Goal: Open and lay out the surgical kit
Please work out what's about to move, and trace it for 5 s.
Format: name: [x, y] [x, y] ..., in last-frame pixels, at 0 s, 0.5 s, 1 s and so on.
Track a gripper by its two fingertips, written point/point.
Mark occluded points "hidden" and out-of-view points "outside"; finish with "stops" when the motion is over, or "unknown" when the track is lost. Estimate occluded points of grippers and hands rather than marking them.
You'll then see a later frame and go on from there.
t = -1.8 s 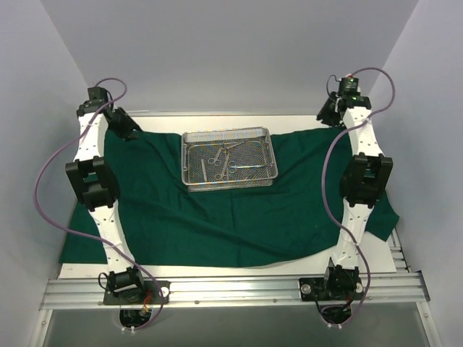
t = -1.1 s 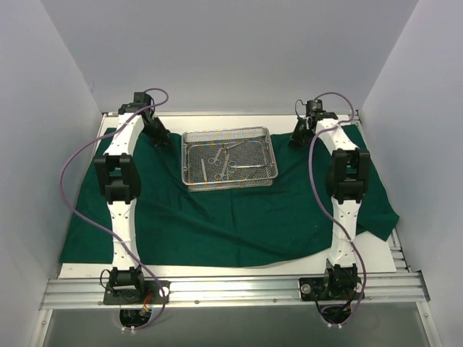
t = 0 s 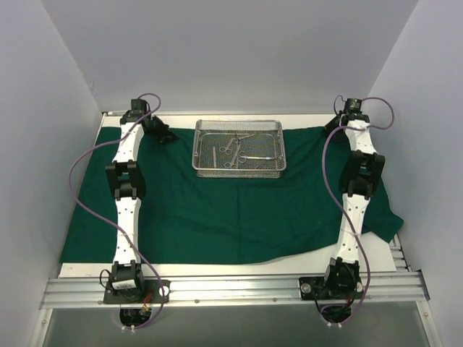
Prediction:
left gripper: [178, 137]/[176, 140] [142, 132]/[139, 134] [144, 148]/[141, 150] [143, 151]/[140, 152] [152, 149]/[149, 151] [179, 139]/[176, 141] [190, 142]/[187, 144] [189, 140]/[186, 142] [182, 150]/[180, 152] [176, 160]/[173, 162] [174, 165]/[172, 167]
right gripper: [323, 131]/[325, 133] [319, 130]/[322, 133] [324, 144]/[327, 147] [326, 138]/[328, 141] [309, 135]/[311, 137] [290, 137]/[293, 139] [289, 136]/[291, 138] [292, 133]/[295, 135] [316, 155]/[318, 158] [339, 178]/[342, 181] [353, 193]/[355, 196]

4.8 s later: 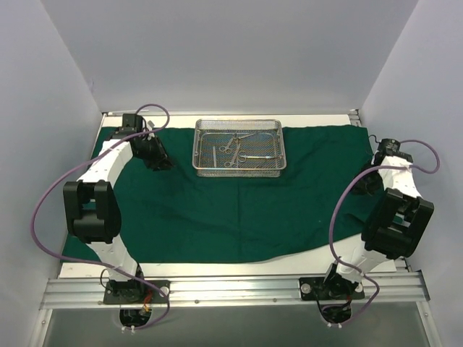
left gripper: [173, 166]/[170, 168] [176, 164]/[173, 167] [177, 163]/[174, 166] [177, 163]/[174, 166] [175, 163]/[173, 166] [173, 164]/[170, 167] [171, 166]/[168, 168] [167, 165]/[164, 168] [166, 166]/[163, 168] [166, 167]/[163, 170] [163, 156]/[160, 159]
right gripper: [352, 189]/[354, 192] [354, 200]/[357, 202] [357, 209]/[359, 211] [359, 210]/[361, 213] [359, 210]/[361, 213] [358, 210]/[360, 213] [357, 210]/[360, 213] [365, 210]/[367, 213] [358, 181]/[361, 184] [345, 147]/[348, 149] [328, 139]/[331, 141]

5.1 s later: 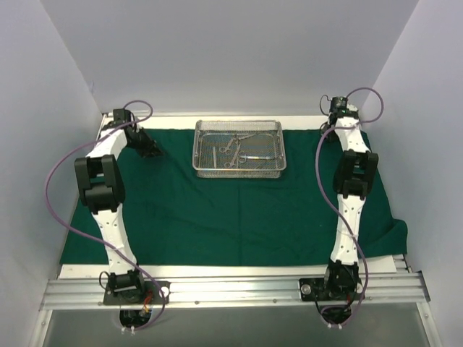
left gripper: [162, 153]/[159, 155] [154, 150]/[151, 153] [150, 149]/[147, 151] [151, 151]/[148, 153] [153, 157]/[150, 159] [155, 159]/[152, 161] [155, 159]/[152, 161] [155, 159]/[152, 161] [154, 160]/[151, 162] [152, 154]/[149, 156] [155, 153]/[152, 155]
right gripper: [323, 138]/[326, 140] [305, 129]/[308, 132] [312, 130]/[314, 133] [322, 133]/[325, 135] [324, 141]/[327, 143] [325, 162]/[328, 164] [321, 174]/[324, 177] [319, 175]/[322, 178] [327, 164]/[329, 166] [314, 139]/[316, 141] [306, 143]/[309, 145]

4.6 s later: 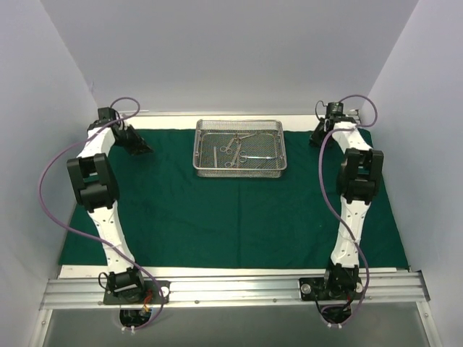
wire mesh tray: [239, 148] [239, 148] [239, 148] [239, 148] [239, 148] [239, 148] [239, 148] [239, 148] [228, 145] [193, 162] [180, 171]
steel scissors: [255, 157] [255, 157] [255, 157] [255, 157] [255, 157] [255, 157] [255, 157] [254, 156] [245, 154] [213, 171] [201, 180]
steel ring-handled forceps: [234, 158] [234, 158] [234, 158] [234, 158] [234, 158] [234, 158] [234, 158] [234, 157] [224, 155] [193, 172] [181, 181]
small steel ring-handled clamp: [229, 145] [229, 145] [229, 145] [229, 145] [229, 145] [229, 145] [229, 145] [228, 145] [219, 141] [185, 159] [172, 168]
flat steel tweezers: [215, 157] [215, 157] [215, 157] [215, 157] [215, 157] [215, 157] [215, 157] [214, 156] [205, 153] [171, 173] [158, 183]
left gripper: [153, 150]/[150, 153] [156, 153]/[153, 155] [151, 153]/[148, 155] [169, 145]/[161, 150] [187, 138]/[174, 145] [202, 133]/[185, 140] [202, 138]/[185, 144] [200, 142]/[192, 145] [189, 139]/[184, 141] [151, 159]/[146, 162] [140, 164]/[133, 168]
right gripper: [310, 142]/[313, 144] [305, 143]/[308, 145] [304, 139]/[307, 141] [292, 136]/[301, 139] [280, 133]/[295, 138] [271, 132]/[291, 138] [272, 136]/[291, 141] [274, 141]/[283, 144] [267, 141]/[272, 142] [234, 155]/[239, 156] [224, 160]/[231, 160]

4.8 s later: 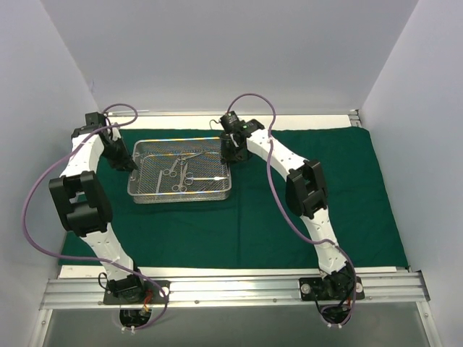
steel scissors: [202, 179] [200, 182] [199, 186] [199, 187] [199, 187] [197, 185] [195, 183] [192, 181] stops
steel ring-handled forceps: [182, 179] [181, 183] [179, 187] [179, 187] [179, 187] [178, 187] [175, 187] stops
flat steel tweezers: [158, 182] [157, 186] [156, 189] [156, 189] [156, 189] [155, 191] stops
left gripper: [137, 168]/[133, 171] [145, 158]/[132, 162] [153, 148]/[132, 154] [184, 164]/[169, 169] [216, 182]/[209, 185] [210, 181]/[205, 183] [202, 179]/[199, 179] [195, 168]/[190, 167] [192, 162]/[182, 161] [197, 179]/[184, 178] [193, 181]/[186, 180]
right gripper: [222, 162]/[227, 162] [226, 155]/[238, 157] [230, 149]/[249, 152] [245, 150]/[265, 154] [261, 152]/[280, 158] [264, 152]/[283, 158] [266, 152]/[284, 159] [260, 153]/[278, 159] [250, 153]/[268, 159] stops

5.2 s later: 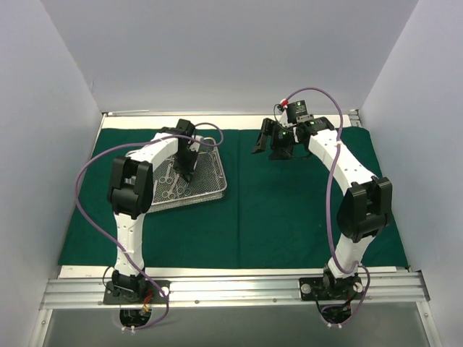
steel scissors: [188, 180] [190, 172] [207, 153] [213, 148] [217, 145] [220, 146] [226, 152] [231, 155] [234, 158] stops
left gripper: [190, 181]/[187, 181] [192, 173]/[189, 173] [209, 154]/[207, 156] [214, 148]/[213, 150] [217, 144]/[216, 147] [220, 147]/[220, 149] [227, 153]/[226, 155] [231, 155]/[231, 157] [233, 156]/[232, 159] [235, 157]/[235, 160] [237, 156]/[236, 162]
right gripper: [252, 153]/[270, 159] [243, 153]/[260, 159] [216, 160]/[229, 165] [214, 152]/[222, 158] [213, 150]/[219, 155] [223, 143]/[227, 149] [228, 138]/[231, 143] stops

